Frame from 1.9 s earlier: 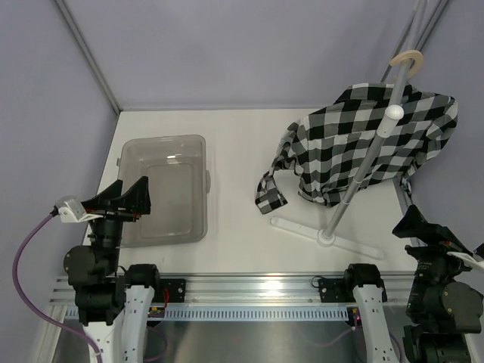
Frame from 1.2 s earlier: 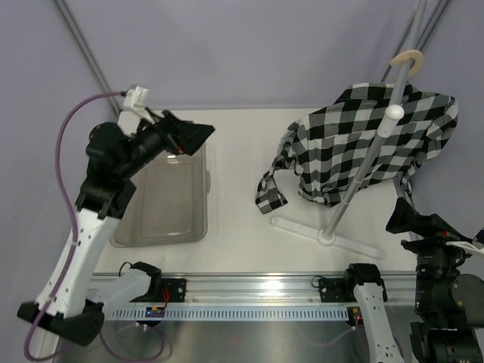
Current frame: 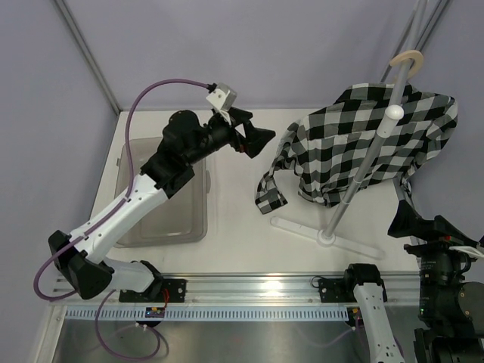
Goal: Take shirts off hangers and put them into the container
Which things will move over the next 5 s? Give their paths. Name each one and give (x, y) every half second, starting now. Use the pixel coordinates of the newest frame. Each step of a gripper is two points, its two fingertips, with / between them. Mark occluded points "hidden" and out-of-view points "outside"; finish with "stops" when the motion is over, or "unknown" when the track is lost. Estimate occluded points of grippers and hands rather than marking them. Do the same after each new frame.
black and white checked shirt: (359, 142) (359, 142) (359, 142) (363, 142) (376, 143) (384, 150) (358, 152) (305, 151) (252, 139) (244, 169) (244, 172)
beige hanger: (382, 112) (382, 112) (382, 112) (385, 112) (397, 115) (402, 123) (365, 128) (296, 130) (254, 127) (244, 152) (246, 153)
robot's left gripper: (253, 115)/(275, 132) (290, 107)/(305, 128) (312, 103)/(319, 119) (320, 118)/(321, 118) (332, 118)/(333, 119) (337, 114)/(337, 115) (335, 138)/(335, 138) (253, 160)/(253, 160) (204, 167)/(205, 168) (201, 191)/(202, 191) (207, 187)/(207, 188)
robot's right gripper: (406, 199)/(440, 214) (408, 201)/(443, 215) (406, 201)/(441, 215) (407, 203)/(442, 217) (407, 203)/(442, 216) (405, 202)/(440, 215) (407, 200)/(442, 214) (390, 198)/(418, 206) (347, 200)/(365, 194) (329, 175)/(337, 163) (259, 165)/(269, 153)

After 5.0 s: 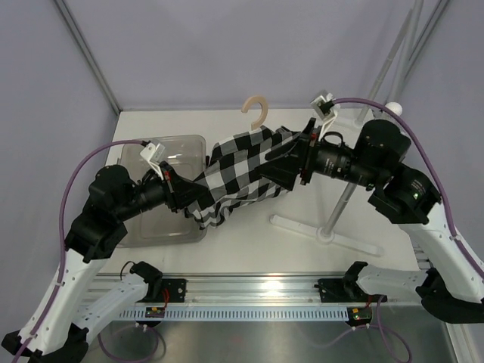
black and white checked shirt: (244, 172) (239, 182) (238, 175) (240, 175) (244, 181) (248, 180) (250, 176) (263, 171) (272, 168) (278, 170) (274, 174)
beige hanger: (247, 153) (242, 160) (241, 152) (241, 150) (246, 155) (251, 153) (261, 147) (273, 141) (283, 137) (291, 142) (291, 141)
robot's left gripper: (207, 187)/(208, 188) (205, 188)/(206, 188) (201, 179)/(202, 179) (198, 187)/(199, 187) (198, 194)/(199, 194) (195, 189)/(202, 197) (198, 200)/(203, 204) (182, 196)/(182, 196) (184, 196)/(198, 206) (185, 178)/(205, 195) (209, 189)/(209, 189)
robot's right gripper: (256, 167)/(266, 154) (219, 134)/(237, 126) (244, 115)/(265, 109) (246, 115)/(267, 109) (250, 109)/(268, 105) (254, 108)/(259, 107) (272, 94)/(279, 93) (292, 90)/(298, 88) (301, 77)/(308, 76) (301, 91)/(308, 90) (303, 89)/(310, 88)

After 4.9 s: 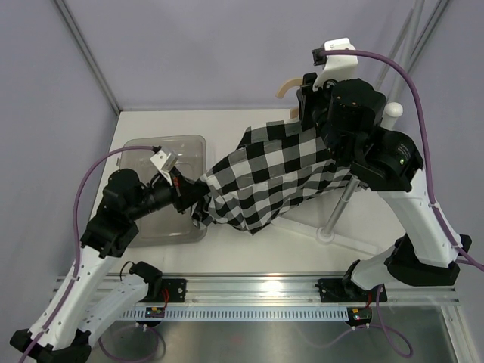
black and white checked shirt: (278, 172) (242, 187) (249, 174) (266, 172) (271, 180) (270, 190) (270, 193) (268, 199) (263, 202) stops
beige hanger: (293, 142) (272, 136) (284, 119) (278, 115) (264, 127) (265, 143) (263, 147) (257, 149) (248, 151) (243, 154) (240, 157)
robot's left gripper: (210, 188)/(210, 188) (161, 216)/(161, 216) (185, 211)/(185, 211) (220, 193)/(220, 193) (219, 184)/(226, 188) (175, 181)/(185, 196) (195, 186)/(199, 192) (196, 186)/(197, 186) (187, 192)/(187, 192) (183, 194)/(184, 194) (181, 197)/(182, 198)
robot's right gripper: (302, 91)/(309, 89) (292, 80)/(299, 79) (301, 47)/(308, 47) (309, 50)/(317, 51) (284, 61)/(291, 61) (270, 84)/(277, 83) (268, 88)/(275, 86) (262, 103)/(286, 95) (262, 143)/(286, 132) (245, 160)/(262, 151) (254, 152)/(254, 152)

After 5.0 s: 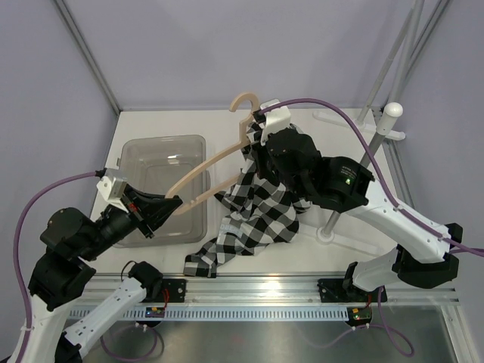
black and white checked shirt: (262, 204) (262, 204) (263, 210) (265, 217) (266, 217) stops
beige hanger: (240, 157) (233, 160) (216, 168) (221, 172) (222, 165) (260, 155) (299, 145) (333, 151) (360, 155) (378, 144) (369, 142)
robot's left gripper: (181, 198)/(181, 198) (174, 203)/(174, 203) (143, 217)/(143, 218) (153, 210)/(153, 210) (156, 208)/(156, 209) (201, 166)/(201, 166) (246, 138)/(246, 138) (280, 145)/(280, 146) (295, 136)/(295, 136) (304, 124)/(304, 124) (292, 125)/(292, 125)
robot's right gripper: (255, 152)/(255, 152) (266, 146)/(266, 146) (283, 153)/(283, 153) (285, 165)/(285, 165) (280, 173)/(308, 166) (272, 204)/(286, 198) (263, 241)/(263, 241) (265, 244)/(265, 244) (271, 246)/(271, 246) (273, 246)/(273, 246) (279, 245)/(279, 245)

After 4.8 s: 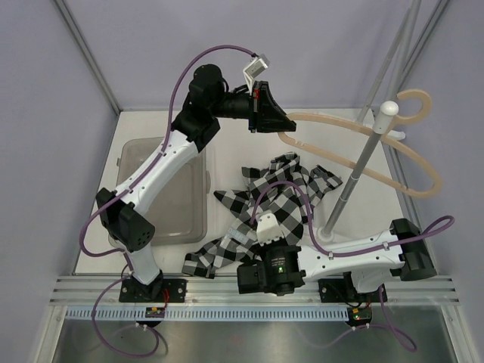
black and white checked shirt: (268, 214) (268, 214) (268, 214) (268, 214) (268, 214) (268, 214) (268, 214) (268, 214) (267, 213) (258, 196) (222, 142)
beige hanger: (370, 145) (368, 136) (357, 138) (377, 139) (373, 139) (363, 139) (369, 141) (376, 143) (373, 143) stops
robot's left gripper: (295, 125)/(295, 126) (292, 117)/(292, 118) (281, 128)/(281, 128) (267, 117)/(271, 124) (188, 132)/(211, 135) (191, 176)/(211, 180) (224, 181)/(244, 186) (255, 169)/(271, 178) (267, 182)/(276, 187) (251, 153)/(251, 153) (196, 69)/(196, 69)
robot's right gripper: (277, 245)/(277, 245) (279, 245)/(279, 245) (281, 245)/(281, 245) (271, 248)/(293, 241) (266, 245)/(294, 235) (244, 209)/(271, 200) (263, 234)/(288, 225) (266, 256)/(290, 246) (267, 256)/(292, 246) (268, 256)/(293, 246) (263, 254)/(289, 243)

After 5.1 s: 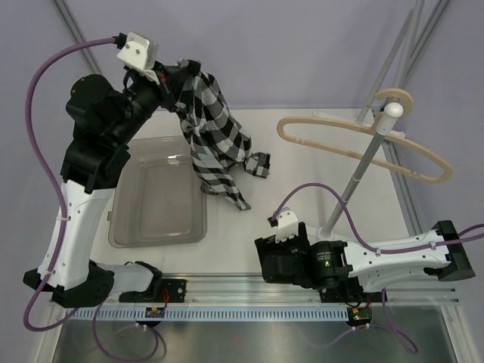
black and white checked shirt: (215, 136) (198, 132) (181, 129) (156, 100) (137, 118) (140, 132) (145, 143) (150, 153) (155, 165) (157, 178) (163, 184)
beige hanger: (369, 142) (369, 143) (370, 143) (378, 146) (374, 146) (381, 147) (377, 146) (374, 145) (373, 145) (383, 148) (377, 146)
robot's left gripper: (188, 68)/(188, 68) (144, 22)/(144, 22) outside outside outside outside (81, 33)/(81, 33) (68, 59)/(68, 59) (144, 108)/(144, 108) (117, 144)/(117, 144) (149, 181)/(149, 181)
robot's right gripper: (262, 253)/(288, 242) (258, 256)/(284, 244) (253, 260)/(279, 248) (261, 256)/(287, 245) (259, 261)/(285, 248) (259, 261)/(285, 248) (261, 261)/(285, 248) (257, 260)/(281, 247) (258, 256)/(281, 243) (260, 255)/(283, 242) (260, 253)/(284, 239)

